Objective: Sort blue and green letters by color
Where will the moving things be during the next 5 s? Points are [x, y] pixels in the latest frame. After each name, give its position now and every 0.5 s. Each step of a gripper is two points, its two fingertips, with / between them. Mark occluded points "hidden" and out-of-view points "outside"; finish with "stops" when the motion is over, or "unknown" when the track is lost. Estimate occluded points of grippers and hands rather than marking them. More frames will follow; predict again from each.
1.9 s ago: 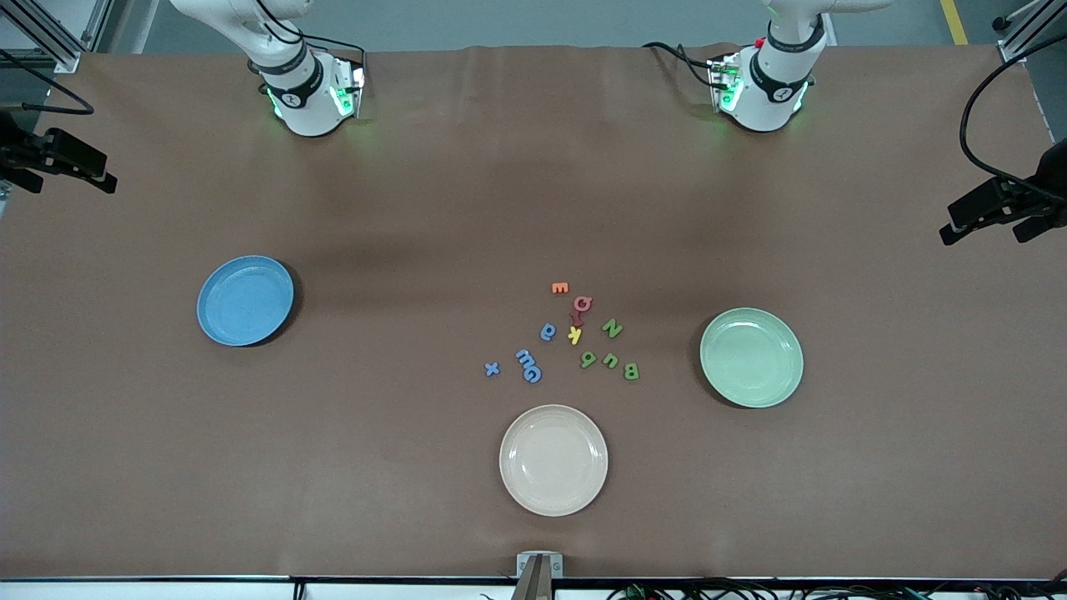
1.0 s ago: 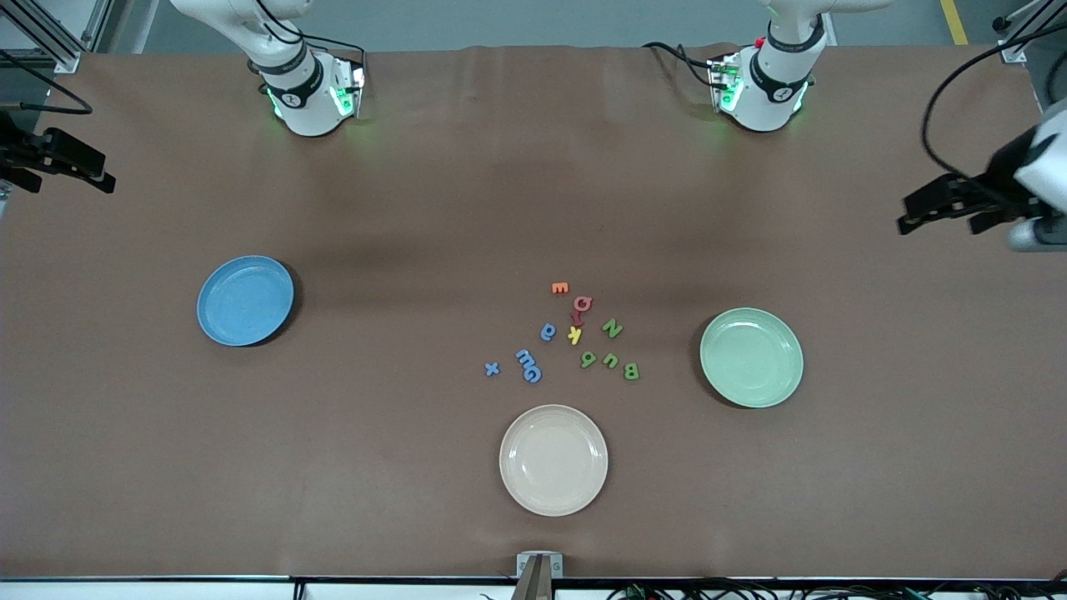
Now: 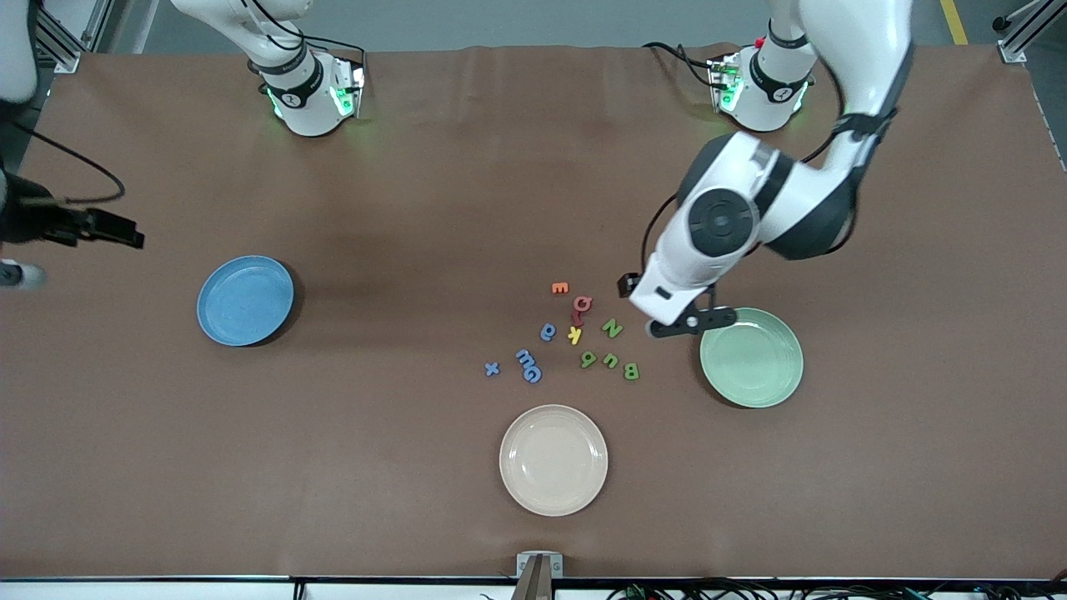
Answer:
robot's left gripper: [635, 293]/[685, 283] [596, 312]/[641, 304] [593, 325]/[635, 319] [593, 331]/[631, 325] [595, 327]/[627, 323] [599, 327]/[625, 324] [601, 327]/[621, 325] [620, 338]/[639, 334] [671, 339]/[691, 336] [719, 333]/[740, 331] [731, 329]/[752, 327]
robot's right gripper: [79, 240]/[141, 242] [177, 283]/[231, 280] [327, 322]/[378, 321] [418, 334]/[465, 335] [461, 343]/[504, 346] [469, 358]/[497, 359] [473, 364]/[501, 366] [476, 366]/[499, 367] [482, 368]/[494, 368] [421, 365]/[434, 365] [287, 347]/[301, 343]

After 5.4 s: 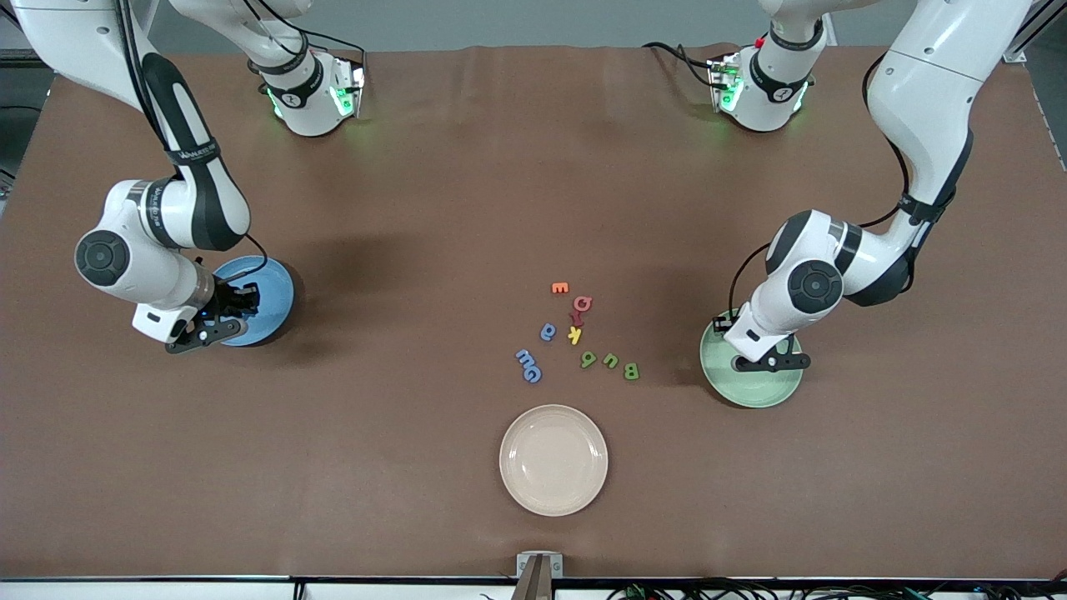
robot's left gripper: [728, 325]/[752, 323] [718, 331]/[753, 329] [668, 346]/[703, 339] [631, 361]/[664, 351] [624, 367]/[657, 358] [621, 369]/[661, 357] [623, 370]/[659, 360] [624, 370]/[652, 362] [626, 369]/[645, 364] [632, 372]/[645, 368] [660, 377]/[673, 372]
robot's right gripper: [239, 314]/[252, 310] [235, 306]/[267, 296] [255, 312]/[301, 302] [359, 321]/[407, 316] [459, 350]/[503, 339] [496, 364]/[531, 352] [498, 365]/[531, 353] [508, 363]/[538, 352] [509, 363]/[537, 353] [510, 363]/[536, 353] [515, 364]/[528, 359]

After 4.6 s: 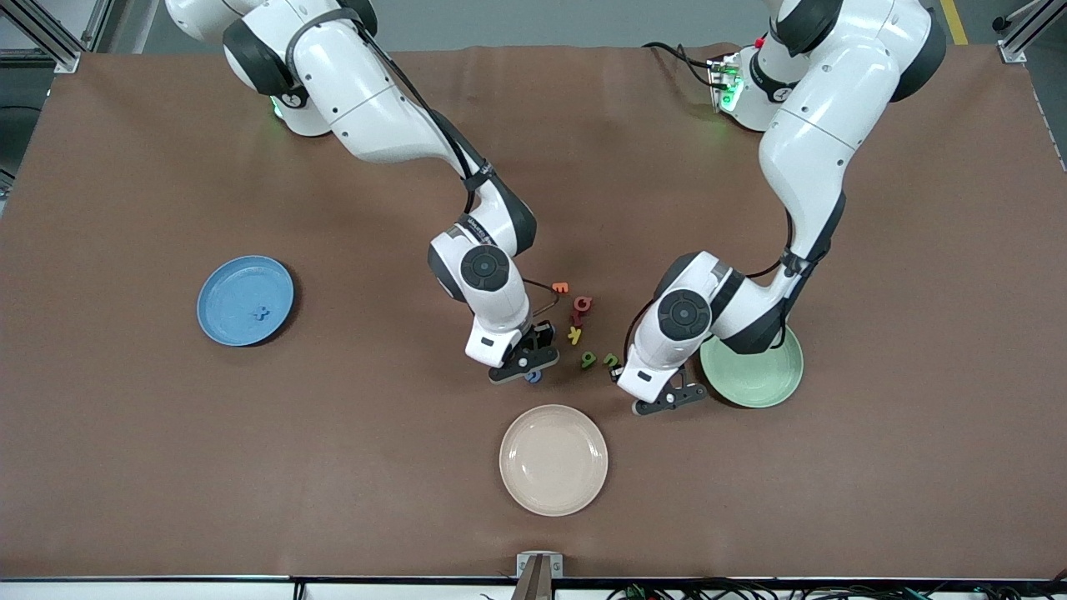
robot's left gripper: [634, 373]/[646, 370] [666, 376]/[679, 372] [727, 357]/[740, 354] [759, 342]/[773, 340] [760, 341]/[773, 338] [746, 342]/[781, 336] [697, 344]/[742, 336] [639, 342]/[683, 331] [613, 350]/[654, 339] [606, 364]/[641, 354] [599, 364]/[630, 355]
robot's right gripper: [510, 363]/[536, 354] [516, 364]/[528, 359] [469, 370]/[481, 365] [319, 344]/[331, 337] [229, 310]/[239, 301] [225, 304]/[246, 285] [314, 319]/[357, 297] [427, 343]/[469, 327] [495, 362]/[534, 349] [512, 375]/[543, 366] [519, 375]/[549, 365]

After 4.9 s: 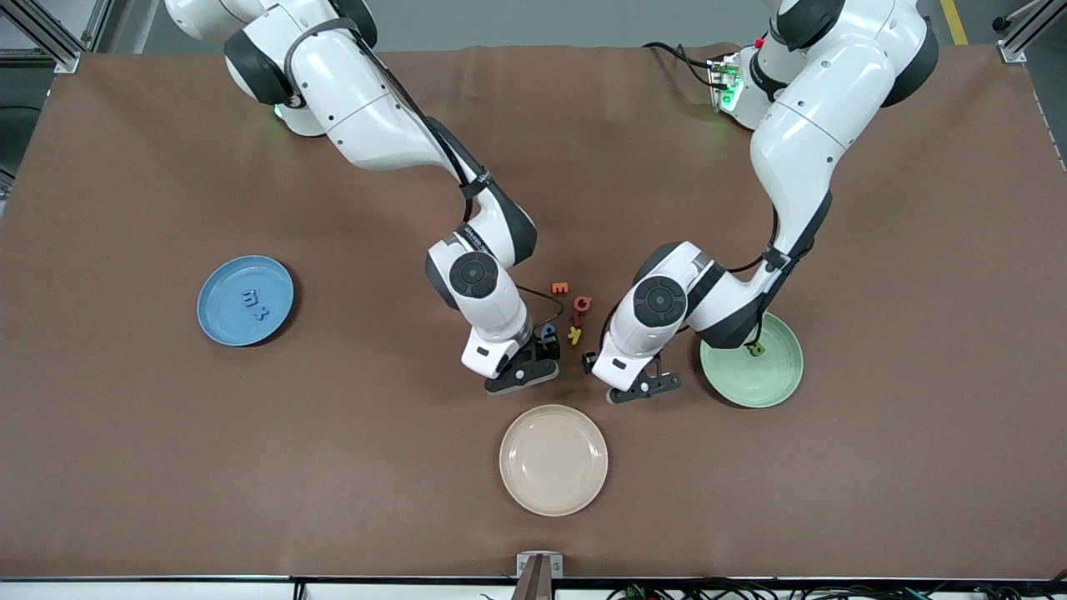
robot's left gripper: [600, 365]/[633, 356] [601, 364]/[630, 356] [603, 362]/[629, 354] [606, 358]/[627, 352] [611, 357]/[624, 353] [637, 362]/[650, 358] [691, 362]/[705, 359] [725, 359]/[739, 356] [721, 354]/[736, 351] [712, 355]/[743, 350] [672, 352]/[717, 343]
robot's right gripper: [518, 377]/[547, 367] [519, 376]/[547, 367] [521, 379]/[543, 371] [523, 381]/[541, 375] [516, 383]/[533, 377] [450, 365]/[468, 358] [321, 337]/[338, 326] [268, 300]/[283, 289] [236, 291]/[254, 277] [228, 299]/[265, 272] [334, 308]/[377, 291]

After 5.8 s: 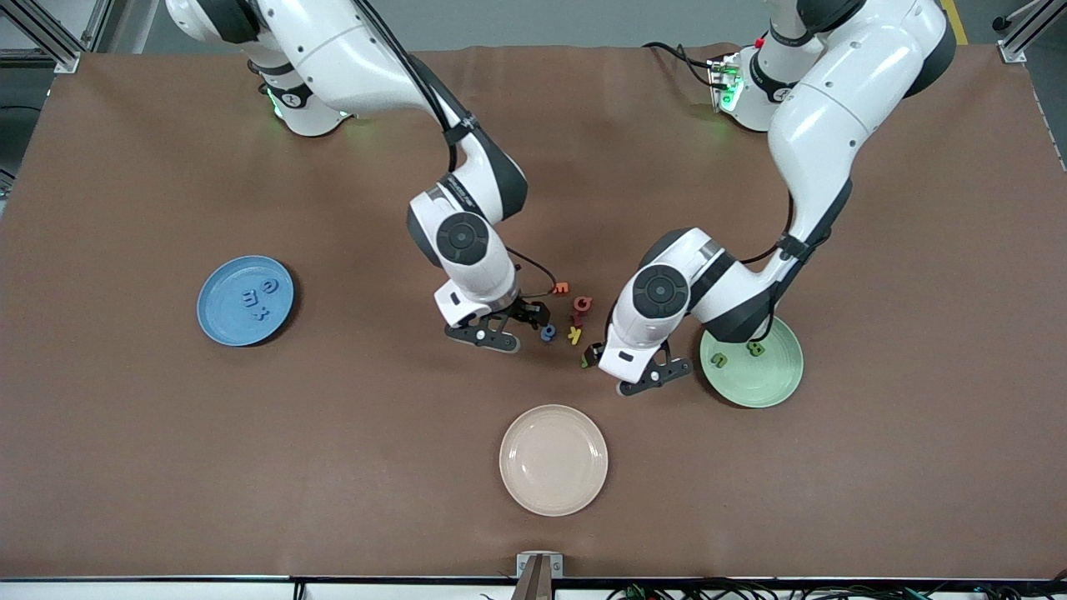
robot's left gripper: [603, 357]/[645, 340] [583, 375]/[621, 355] [577, 373]/[614, 353] [578, 370]/[609, 352] [582, 366]/[605, 352] [578, 362]/[600, 348] [579, 360]/[598, 348] [580, 359]/[594, 350] [591, 356]/[602, 350] [618, 356]/[630, 350] [686, 348]/[699, 344]
robot's right gripper: [492, 315]/[535, 324] [519, 318]/[547, 327] [527, 325]/[553, 334] [531, 326]/[557, 335] [535, 328]/[553, 334] [537, 330]/[549, 333] [474, 330]/[487, 331] [363, 336]/[376, 332] [269, 314]/[281, 307] [251, 296]/[264, 289] [236, 302]/[276, 282]

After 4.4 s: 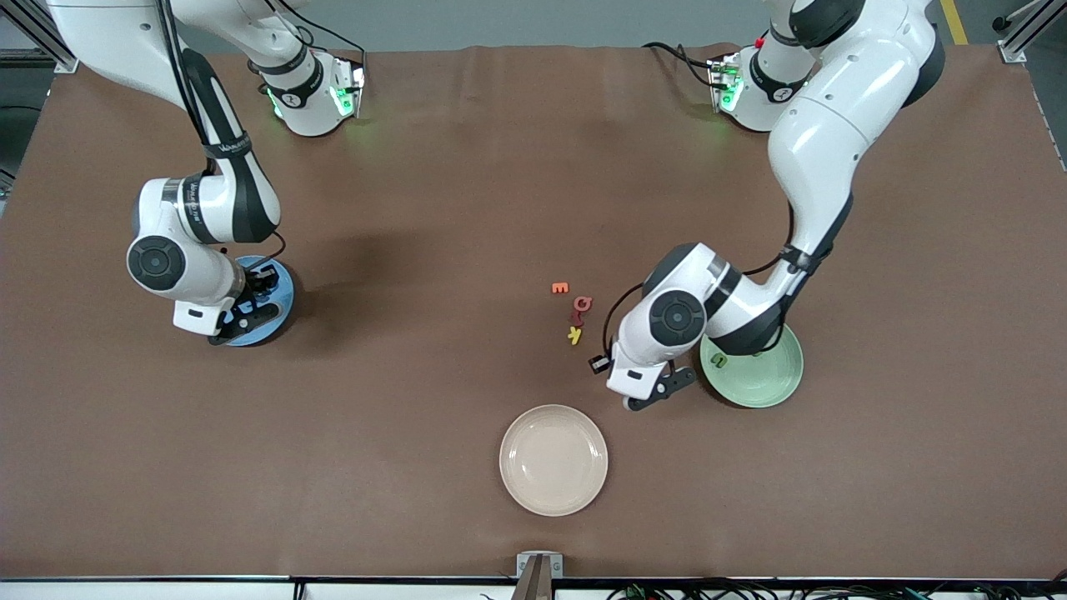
robot's left gripper: [612, 357]/[623, 351] [675, 349]/[687, 345] [747, 342]/[760, 339] [757, 357]/[770, 355] [753, 365]/[765, 363] [750, 366]/[771, 362] [743, 369]/[785, 362] [754, 373]/[799, 364] [758, 358]/[801, 356] [790, 324]/[837, 325] [860, 289]/[915, 287]
robot's right gripper: [252, 297]/[264, 291] [239, 302]/[275, 283] [226, 303]/[270, 285] [167, 279]/[225, 273] [119, 265]/[185, 267] [63, 259]/[130, 267] [59, 258]/[127, 267] [63, 234]/[130, 241] [46, 198]/[114, 204] [48, 190]/[116, 196] [50, 176]/[118, 181]

